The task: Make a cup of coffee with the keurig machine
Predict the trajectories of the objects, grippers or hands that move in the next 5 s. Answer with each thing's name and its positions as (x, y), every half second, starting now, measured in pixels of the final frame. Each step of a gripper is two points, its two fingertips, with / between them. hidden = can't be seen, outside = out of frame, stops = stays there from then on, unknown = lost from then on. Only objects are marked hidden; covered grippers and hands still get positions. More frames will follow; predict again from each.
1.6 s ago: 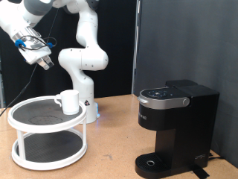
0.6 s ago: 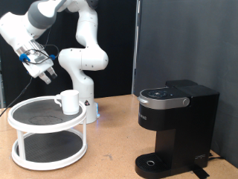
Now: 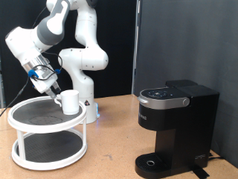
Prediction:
white mug: (69, 102) (68, 102) (68, 101) (66, 97) (66, 85) (73, 82) (87, 88) (106, 90) (115, 91) (122, 109) (126, 123)
gripper: (59, 92)/(55, 97) (61, 93)/(58, 99) (59, 96)/(58, 99) (53, 96)/(53, 96) (54, 82)/(54, 82) (58, 80)/(58, 80) (74, 85)/(74, 85) (93, 86)/(93, 86) (102, 87)/(102, 87) (111, 102)/(111, 102) (114, 117)/(113, 117)

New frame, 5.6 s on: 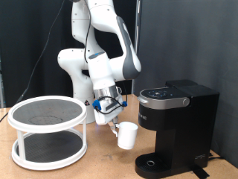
white mug: (126, 135) (133, 138) (139, 140) (144, 143) (146, 147) (150, 149) (150, 149) stops
gripper: (115, 128)/(115, 128) (120, 131)/(120, 131) (128, 132)/(127, 132) (132, 135)/(132, 135) (134, 139)/(134, 139) (138, 141)/(138, 141) (139, 140)/(138, 141) (137, 138)/(132, 143) (129, 129)/(125, 137) (136, 116)/(134, 124) (141, 99)/(140, 106)

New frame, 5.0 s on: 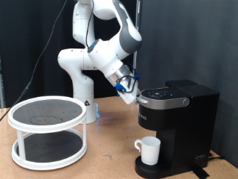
gripper: (141, 99)/(140, 106) (145, 81)/(146, 88) (148, 64)/(148, 70) (149, 60)/(149, 64) (147, 62)/(152, 61) (149, 63)/(156, 62) (152, 63)/(163, 64) (152, 66)/(164, 68) (151, 70)/(163, 73) (152, 73)/(160, 75) (154, 80)/(154, 80)

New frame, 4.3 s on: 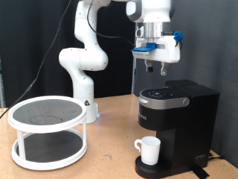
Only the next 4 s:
gripper: (151, 72)/(162, 74) (153, 77)/(156, 78) (154, 86)/(154, 86) (157, 91)/(157, 91) (158, 92)/(158, 92) (157, 93)/(157, 93) (156, 93)/(156, 93) (157, 94)/(157, 94) (158, 92)/(158, 92)

